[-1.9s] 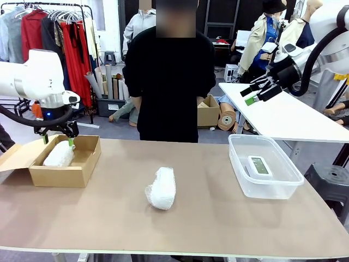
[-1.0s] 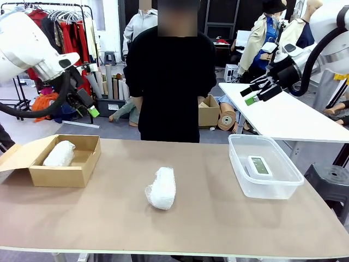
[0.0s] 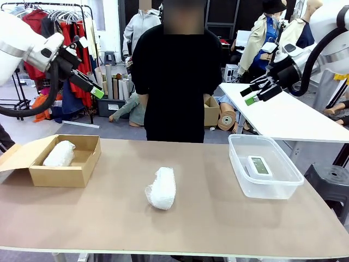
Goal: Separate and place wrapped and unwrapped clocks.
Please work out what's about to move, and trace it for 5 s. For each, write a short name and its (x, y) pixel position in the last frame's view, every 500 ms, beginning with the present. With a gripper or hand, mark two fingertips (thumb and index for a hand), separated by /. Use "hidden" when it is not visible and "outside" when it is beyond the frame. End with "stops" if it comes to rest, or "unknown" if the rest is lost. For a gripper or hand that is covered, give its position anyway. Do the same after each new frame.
hand on the left: outside outside outside outside (151, 142)/(147, 147) (145, 121)/(144, 126) (162, 119)/(161, 129) (170, 135)/(167, 149) (171, 136)/(168, 152) (169, 135)/(165, 150) (167, 134)/(163, 148)
robot's left gripper: (102, 96)/(101, 90) (103, 106)/(107, 98) (99, 108)/(107, 97) stops

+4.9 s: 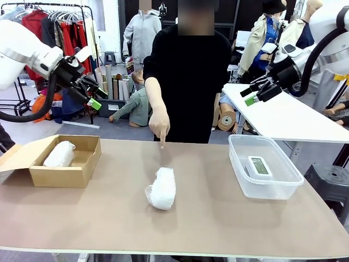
robot's left gripper: (100, 107)/(106, 96) (100, 107)/(106, 96) (99, 108)/(106, 97) (112, 108)/(111, 99) (131, 123)/(125, 111) (129, 123)/(124, 111) (129, 124)/(124, 112) (143, 142)/(128, 131) (165, 160)/(144, 152) (172, 164)/(152, 156) (175, 168)/(153, 159)

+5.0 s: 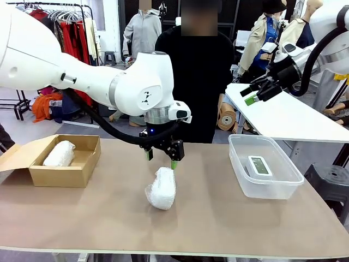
bubble-wrapped clock: (162, 188) (162, 188) (162, 188) (162, 188) (162, 188) (162, 188) (162, 188) (167, 158) (170, 117) (167, 95) (168, 91)
robot's left gripper: (175, 168)/(153, 159) (179, 174)/(154, 168) (184, 182)/(160, 177) (181, 183)/(157, 177) (178, 187)/(154, 182) (176, 192)/(154, 188) (172, 191)/(158, 188) (179, 159)/(164, 155) (183, 117)/(169, 112) (176, 94)/(162, 90) (177, 93)/(163, 88)

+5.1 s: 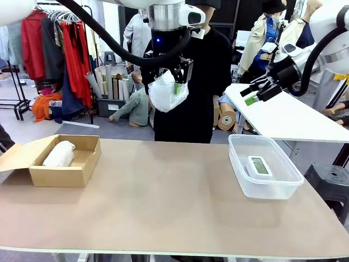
bubble-wrapped clock: (168, 91) (168, 91) (168, 91) (168, 91) (163, 102) (116, 113) (82, 114) (79, 117) (77, 118) (71, 130) (72, 138)
robot's left gripper: (177, 93)/(163, 88) (177, 93)/(163, 89) (177, 93)/(163, 89) (177, 93)/(163, 89) (170, 103)/(157, 102) (123, 115)/(110, 112) (90, 115)/(76, 110) (89, 119)/(74, 113) (88, 120)/(73, 114) (78, 131)/(64, 126) (82, 139)/(68, 135)

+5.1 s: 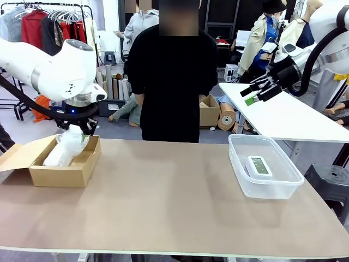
bubble-wrapped clock: (73, 139) (77, 144) (77, 149) (76, 152) (75, 155) (74, 157) (75, 157) (78, 157) stops
robot's left gripper: (83, 140)/(69, 136) (85, 145)/(72, 141) (86, 150)/(73, 147) (86, 153)/(73, 150) (86, 157)/(73, 154) (85, 161)/(72, 158) (87, 160)/(72, 157) (90, 157)/(68, 153) (88, 150)/(66, 146) (88, 145)/(65, 142) (88, 146)/(66, 142)

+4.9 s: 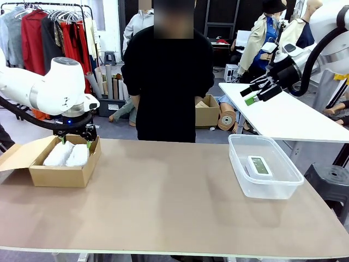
robot's left gripper: (88, 146)/(66, 142) (88, 146)/(66, 142) (95, 143)/(74, 140) (105, 124)/(91, 126) (108, 97)/(102, 99) (96, 97)/(99, 90) (95, 98)/(99, 90) (97, 101)/(102, 92) stops

